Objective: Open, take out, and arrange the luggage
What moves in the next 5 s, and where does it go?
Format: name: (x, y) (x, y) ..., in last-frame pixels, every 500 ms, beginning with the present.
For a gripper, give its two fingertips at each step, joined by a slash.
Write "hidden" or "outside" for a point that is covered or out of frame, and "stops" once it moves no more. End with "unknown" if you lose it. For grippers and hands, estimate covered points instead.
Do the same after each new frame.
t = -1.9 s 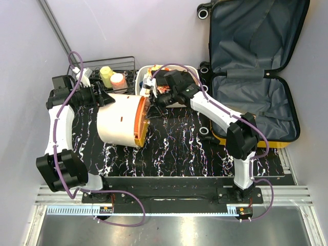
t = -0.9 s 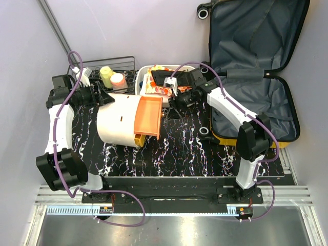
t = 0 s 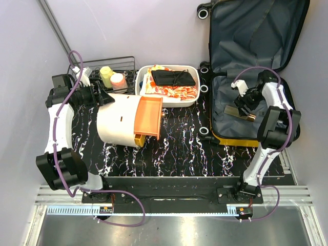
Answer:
frosted bottle with gold cap: (239, 113) (239, 113) (237, 101) (232, 92) (204, 77) (176, 82) (161, 97) (156, 104) (154, 106) (150, 108) (150, 114)
robot's right gripper: (240, 116)/(247, 107) (239, 118)/(242, 112) (236, 110)/(240, 106) (230, 98)/(234, 94) (207, 78)/(212, 74) (169, 84)/(174, 83) (158, 100)/(164, 100) (150, 106)/(157, 105) (151, 108)/(158, 107) (143, 112)/(150, 110) (137, 112)/(150, 109)

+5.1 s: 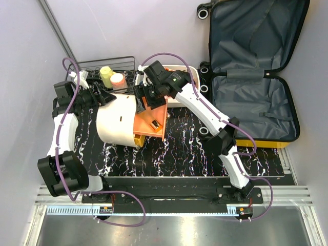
cream round drawer cabinet: (122, 120) (122, 120) (122, 120) (122, 120) (122, 120) (122, 120) (122, 120) (112, 120) (104, 119) stops
orange drawer: (151, 117) (151, 117) (151, 117) (148, 116) (142, 116) (137, 115) (135, 115) (125, 115) (117, 114) stops
robot's left gripper: (107, 100)/(116, 98) (108, 100)/(116, 98) (108, 100)/(116, 97) (107, 100)/(116, 97) (108, 100)/(115, 97) (107, 99)/(115, 97) (101, 101)/(112, 99) (92, 107)/(105, 105) (88, 104)/(105, 106) (88, 105)/(105, 106) (73, 101)/(91, 101)
robot's right gripper: (137, 112)/(150, 108) (135, 92)/(145, 85) (184, 116)/(187, 109) (166, 119)/(167, 114) (146, 113)/(146, 108) (144, 115)/(144, 109) (150, 123)/(151, 117) (135, 124)/(137, 118) (126, 126)/(129, 118) (131, 117)/(134, 109) (123, 116)/(125, 110)

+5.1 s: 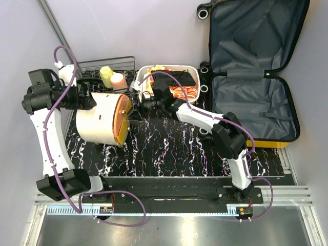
cream round drawer cabinet: (103, 119) (101, 119) (99, 118) (94, 115) (87, 112) (85, 105) (84, 103) stops
orange drawer: (115, 114) (113, 113) (107, 112) (97, 113) (87, 112) (82, 106) (81, 105) stops
white tub with folded clothes: (168, 86) (168, 86) (168, 86) (168, 86) (168, 86) (168, 86) (168, 87) (168, 89) (169, 90) (159, 114) (150, 135)
robot's left gripper: (78, 102)/(96, 103) (95, 111)/(111, 114) (91, 114)/(106, 121) (70, 117)/(84, 128) (52, 116)/(67, 126) (46, 108)/(62, 115) (48, 109)/(66, 113) (49, 123)/(67, 123) (46, 101)/(66, 103) (83, 90)/(98, 96) (134, 87)/(143, 92)
robot's right gripper: (126, 119)/(127, 114) (117, 123)/(119, 118) (124, 120)/(127, 113) (142, 107)/(146, 100) (148, 108)/(152, 101) (160, 105)/(165, 97) (166, 109)/(169, 101) (163, 99)/(166, 91) (166, 109)/(166, 109) (162, 149)/(161, 146) (162, 149)/(160, 138)

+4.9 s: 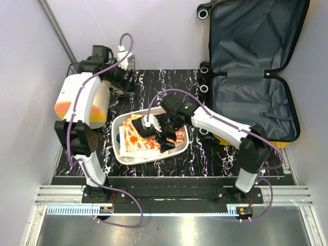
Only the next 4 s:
white tub with folded clothes: (150, 135) (150, 135) (150, 137) (150, 151) (135, 155) (113, 153) (93, 152) (87, 152) (86, 152)
robot's left gripper: (125, 84)/(136, 90) (158, 101)/(165, 107) (171, 110)/(173, 113) (164, 125)/(164, 126) (155, 118)/(155, 119) (140, 128)/(139, 129) (125, 129)/(125, 130) (119, 116)/(114, 127) (128, 88)/(126, 106)
robot's right gripper: (161, 152)/(159, 141) (187, 120)/(192, 112) (197, 114)/(204, 108) (197, 114)/(204, 108) (196, 115)/(203, 110) (195, 115)/(202, 110) (195, 115)/(202, 110) (195, 115)/(202, 110) (194, 107)/(204, 98)

